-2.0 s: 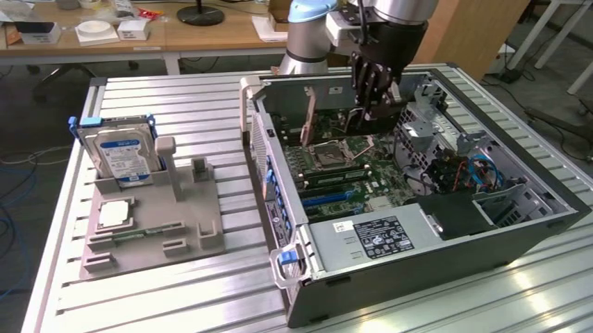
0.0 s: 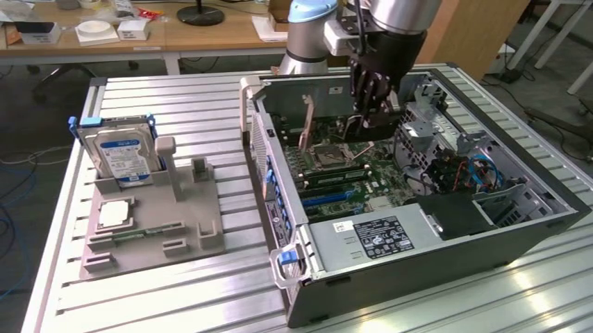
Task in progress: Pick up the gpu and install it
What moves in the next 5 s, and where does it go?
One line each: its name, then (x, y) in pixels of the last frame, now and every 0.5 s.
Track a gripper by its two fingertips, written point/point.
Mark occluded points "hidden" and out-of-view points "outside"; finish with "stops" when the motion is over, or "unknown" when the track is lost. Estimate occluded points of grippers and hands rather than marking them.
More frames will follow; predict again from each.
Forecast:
graphics card: (354, 125) (351, 127) (349, 130) (347, 133) (346, 136) (345, 139) (344, 142) (344, 144) (344, 147) stops
gripper: (357, 128)/(361, 135) (355, 130)/(359, 137) (352, 132)/(356, 139) (352, 135)/(356, 142) (350, 137)/(353, 144) (348, 140)/(352, 148) (347, 143)/(351, 150) (347, 145)/(351, 153) (347, 148)/(351, 155) (348, 150)/(352, 158) (348, 152)/(352, 160)

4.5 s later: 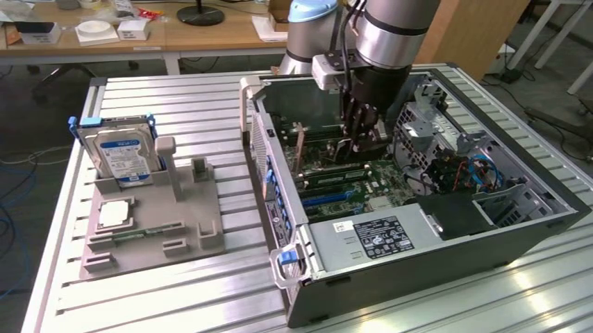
graphics card: (344, 149) (343, 151) (342, 153) (341, 155) (340, 158) (339, 159) (338, 161) (337, 163) (337, 164) stops
gripper: (348, 150)/(352, 158) (348, 152)/(352, 160) (348, 155)/(352, 162) (347, 157)/(351, 164) (345, 159)/(349, 167) (344, 161)/(348, 168) (343, 162)/(346, 170) (342, 164)/(345, 171) (342, 166)/(346, 173) stops

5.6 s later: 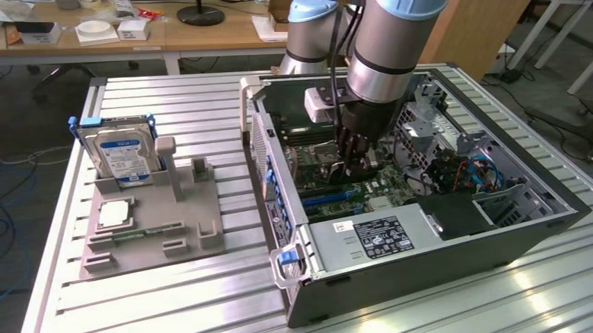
graphics card: (335, 170) (333, 172) (332, 174) (331, 177) (330, 179) (329, 181) stops
gripper: (341, 172)/(345, 180) (340, 174)/(343, 182) (339, 176)/(342, 184) (337, 178)/(341, 186) (336, 180)/(339, 188) (334, 183)/(337, 191) stops

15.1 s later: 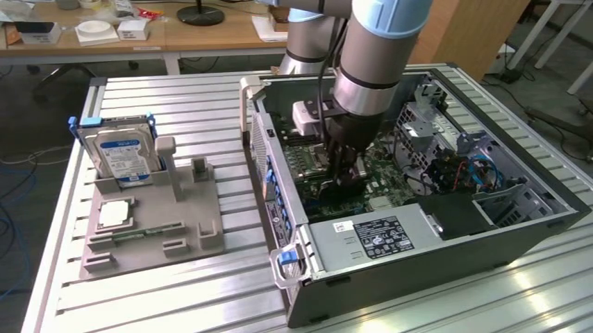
gripper: (332, 178)/(337, 189) (333, 176)/(338, 187) (333, 173)/(338, 184) (334, 171)/(339, 182) (335, 173)/(339, 180) (337, 176)/(337, 176) (337, 176)/(337, 176) (337, 176)/(337, 176) (337, 176)/(337, 176) (335, 177)/(335, 177) (327, 178)/(327, 178)

